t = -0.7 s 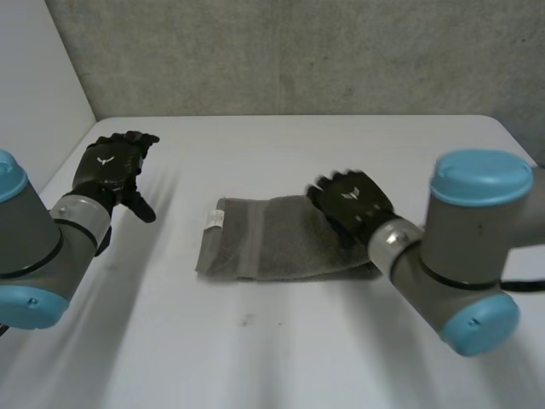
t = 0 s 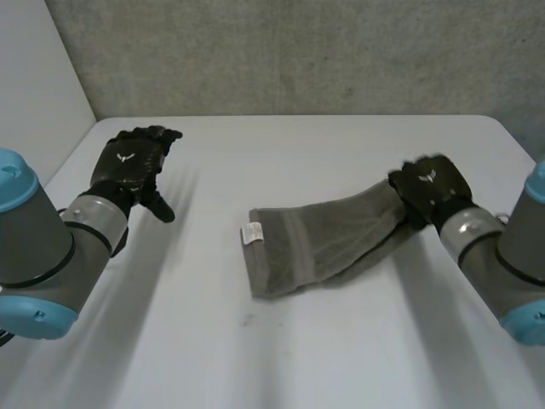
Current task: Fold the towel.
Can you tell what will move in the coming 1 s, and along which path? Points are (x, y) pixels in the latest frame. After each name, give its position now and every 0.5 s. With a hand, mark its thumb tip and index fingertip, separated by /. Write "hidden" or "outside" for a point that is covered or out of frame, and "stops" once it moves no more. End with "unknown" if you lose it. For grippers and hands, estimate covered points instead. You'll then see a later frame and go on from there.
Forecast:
gray towel: (325, 240) (287, 245) (286, 250)
left robot hand: (169, 218)/(181, 135) (215, 228)/(227, 144) (255, 281)/(265, 210)
right robot hand: (412, 223)/(392, 179) (283, 290)/(249, 246) (336, 290)/(308, 226)

